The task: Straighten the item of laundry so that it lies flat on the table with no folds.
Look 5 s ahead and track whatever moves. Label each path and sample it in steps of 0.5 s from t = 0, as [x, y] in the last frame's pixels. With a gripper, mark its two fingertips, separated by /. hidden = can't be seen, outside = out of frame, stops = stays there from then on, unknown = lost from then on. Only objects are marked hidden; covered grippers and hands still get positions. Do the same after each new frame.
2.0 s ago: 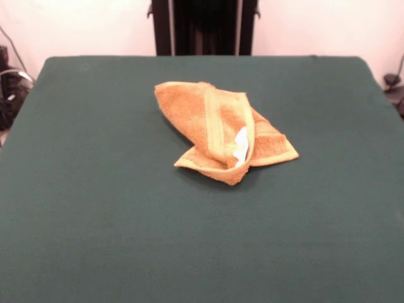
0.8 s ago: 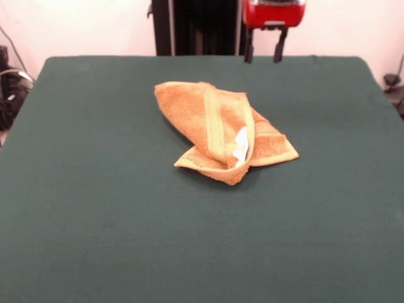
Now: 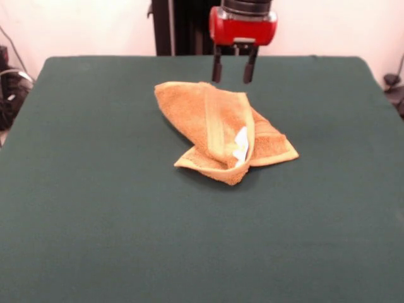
gripper: [247, 82]/[225, 81] [251, 90]/[228, 89] [254, 101]/[230, 100] [249, 109]/[227, 109] [255, 108]/[233, 108] [273, 103]/[252, 104] [274, 104]/[254, 105] [265, 104]/[245, 105] [250, 87]/[230, 86] [246, 87]/[226, 86] [246, 95]/[228, 95]

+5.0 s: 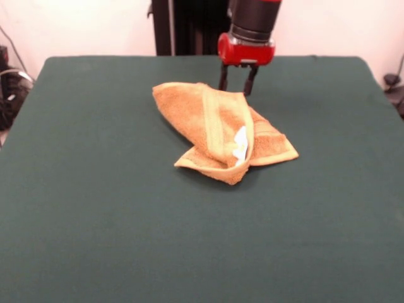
orange towel: [222, 130] [222, 130] [221, 130] [221, 131] [220, 132] [218, 134] [202, 139] [182, 151] stops
gripper: [246, 95]/[228, 95] [245, 97]/[227, 97] [250, 98]/[232, 97] [258, 93]/[239, 91] [257, 100]/[238, 99] [255, 111]/[235, 110] [225, 111]/[203, 109] [195, 94]/[171, 91] [206, 90]/[182, 87] [233, 100]/[210, 99] [245, 109]/[221, 108]

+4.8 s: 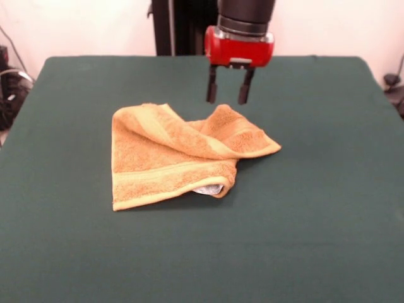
gripper: [241, 103]/[218, 102] [239, 115]/[214, 113] [214, 121]/[189, 119] [184, 128]/[157, 125] [194, 136]/[170, 135] [198, 132]/[175, 132] [196, 127]/[173, 126] [199, 123]/[175, 123] [210, 129]/[188, 130] [215, 136]/[194, 138] [203, 139]/[203, 139]

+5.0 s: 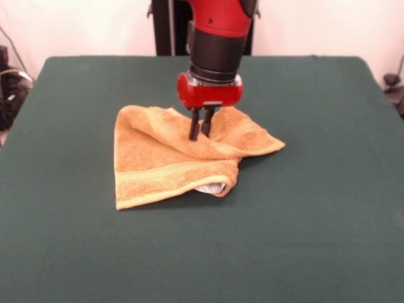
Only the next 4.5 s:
orange towel: [185, 151] [183, 151] [182, 147] [182, 142] [184, 133] [179, 124] [174, 114] [168, 111] [163, 113] [157, 111]
gripper: [203, 139]/[203, 139] [198, 139]/[198, 139] [194, 119]/[194, 119] [199, 98]/[199, 98] [206, 87]/[206, 87] [199, 71]/[199, 71] [198, 59]/[198, 59] [178, 59]/[178, 59] [150, 72]/[150, 72] [135, 69]/[135, 69]

